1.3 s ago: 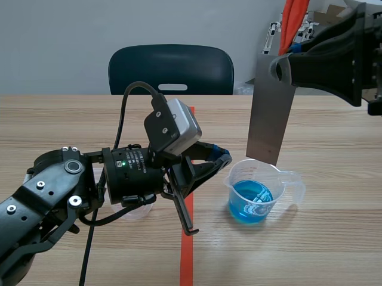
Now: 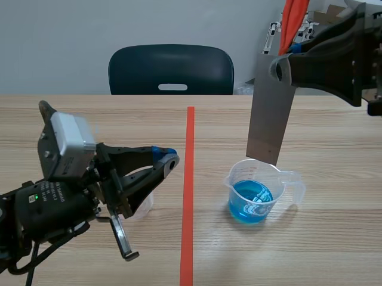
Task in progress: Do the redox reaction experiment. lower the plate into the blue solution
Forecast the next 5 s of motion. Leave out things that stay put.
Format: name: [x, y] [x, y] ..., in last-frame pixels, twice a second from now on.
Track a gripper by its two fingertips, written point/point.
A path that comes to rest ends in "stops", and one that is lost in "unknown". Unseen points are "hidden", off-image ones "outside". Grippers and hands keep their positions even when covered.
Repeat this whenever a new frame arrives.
metal plate with red ribbon: [272, 102] [268, 113] [265, 124] [261, 139] [257, 157] [252, 172] [250, 173] [250, 173] [247, 168] [248, 170] [250, 173]
robot's left gripper: [170, 153]/[170, 153] [131, 196]/[131, 196] [50, 251]/[50, 251] [3, 231]/[50, 275] [17, 231]/[76, 282] outside/[16, 280] outside outside outside stops
robot's right gripper: [280, 67]/[280, 66] [281, 66]/[281, 65] [275, 90]/[275, 89] [264, 117]/[265, 116] [254, 145]/[255, 144] [254, 156]/[254, 156] stops

